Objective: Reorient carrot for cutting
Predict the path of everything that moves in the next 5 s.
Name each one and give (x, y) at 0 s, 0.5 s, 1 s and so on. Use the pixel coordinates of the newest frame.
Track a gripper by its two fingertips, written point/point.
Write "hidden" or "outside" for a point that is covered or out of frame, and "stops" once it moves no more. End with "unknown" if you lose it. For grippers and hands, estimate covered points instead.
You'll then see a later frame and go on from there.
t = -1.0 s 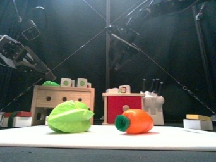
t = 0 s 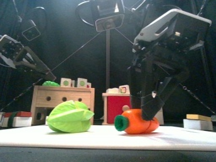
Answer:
orange toy carrot: (137, 121) (136, 121) (118, 98) (128, 110) (132, 108) (125, 117) (129, 120) (135, 120) (126, 120) (123, 120) (121, 120)
left gripper: (55, 79)/(53, 80) (55, 79)/(53, 80) (55, 79)/(53, 80) (55, 80)/(53, 80) (54, 80)/(53, 80) (52, 83)/(51, 84) stops
right gripper: (146, 120)/(135, 118) (141, 131)/(133, 117) (114, 103)/(117, 99) (122, 112)/(134, 110) (124, 111)/(140, 111) (116, 118)/(133, 123) (108, 117)/(137, 128) (126, 114)/(157, 123) (117, 109)/(146, 119) (129, 106)/(157, 114) (135, 117)/(165, 128)

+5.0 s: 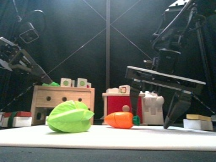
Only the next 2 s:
orange toy carrot: (121, 120) (114, 120) (118, 120) (131, 120) (131, 120)
right gripper: (135, 117)/(165, 128) (124, 117)/(156, 129) (132, 119)/(164, 129) (139, 117)/(169, 124) (147, 117)/(182, 125)

